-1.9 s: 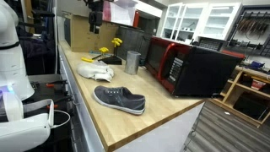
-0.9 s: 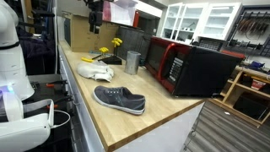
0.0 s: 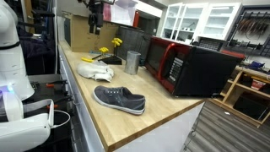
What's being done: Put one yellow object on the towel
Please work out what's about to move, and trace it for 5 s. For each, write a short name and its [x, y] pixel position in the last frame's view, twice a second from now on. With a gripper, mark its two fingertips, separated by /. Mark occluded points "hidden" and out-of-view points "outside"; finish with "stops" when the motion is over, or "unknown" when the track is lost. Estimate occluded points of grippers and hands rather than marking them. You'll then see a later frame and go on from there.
gripper: [98, 35]/[92, 33] [103, 36]/[95, 35] [111, 36]/[102, 35] [120, 34]/[109, 33] [120, 35]/[109, 33] [121, 36]/[110, 35] [124, 38]/[113, 38] [123, 36]/[113, 36] [121, 38]/[111, 37] [121, 39]/[113, 39] [119, 40]/[116, 40]

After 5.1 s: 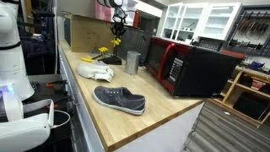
large yellow T-handle hex key: [117, 45] [116, 45] [116, 44] [115, 44] [116, 40] [116, 34] [116, 32] [114, 33] [105, 42] [98, 49] [105, 51]
gripper: [119, 40]/[116, 40] [118, 39]/[116, 39] [116, 39]/[113, 39] [117, 39]/[114, 39] [118, 34]/[116, 34] [118, 28]/[116, 28] [120, 25]/[117, 25] [117, 27]/[114, 26] [107, 37]/[105, 36] [97, 45]/[95, 43] [98, 46]/[97, 43]

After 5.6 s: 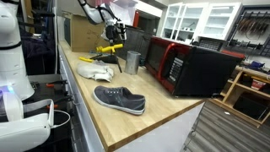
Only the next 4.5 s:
large yellow T-handle hex key: [113, 53] [111, 60] [110, 70] [111, 72] stops
gripper: [113, 49]/[112, 47] [111, 52]/[111, 49] [111, 51]/[108, 45] [114, 44]/[108, 38] [117, 40]/[109, 36] [120, 36]/[111, 35] [122, 32]/[113, 32] [121, 25]/[111, 24] [121, 22]/[110, 20] [119, 17]/[110, 15]

